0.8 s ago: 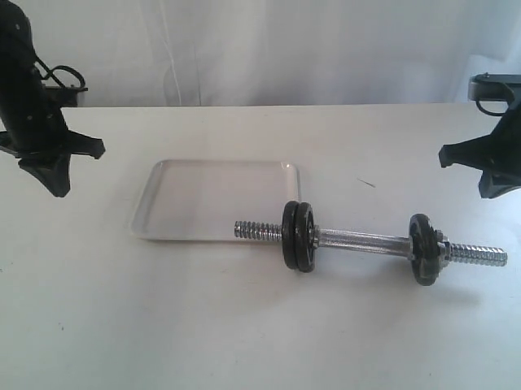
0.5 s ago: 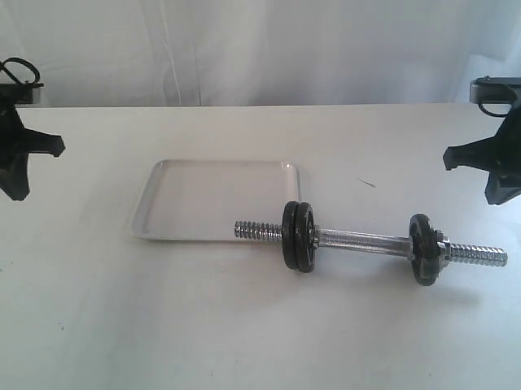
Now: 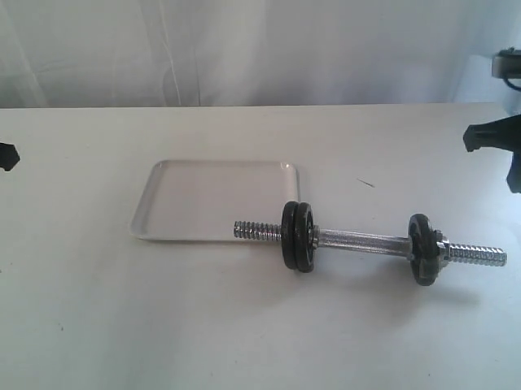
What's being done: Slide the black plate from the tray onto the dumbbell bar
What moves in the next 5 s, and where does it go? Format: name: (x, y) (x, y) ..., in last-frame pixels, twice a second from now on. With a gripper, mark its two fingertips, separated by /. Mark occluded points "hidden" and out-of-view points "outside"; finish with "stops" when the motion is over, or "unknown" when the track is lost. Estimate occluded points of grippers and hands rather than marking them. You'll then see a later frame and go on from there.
robot's right gripper: (516, 188)/(516, 188) outside outside outside outside outside outside outside outside outside outside

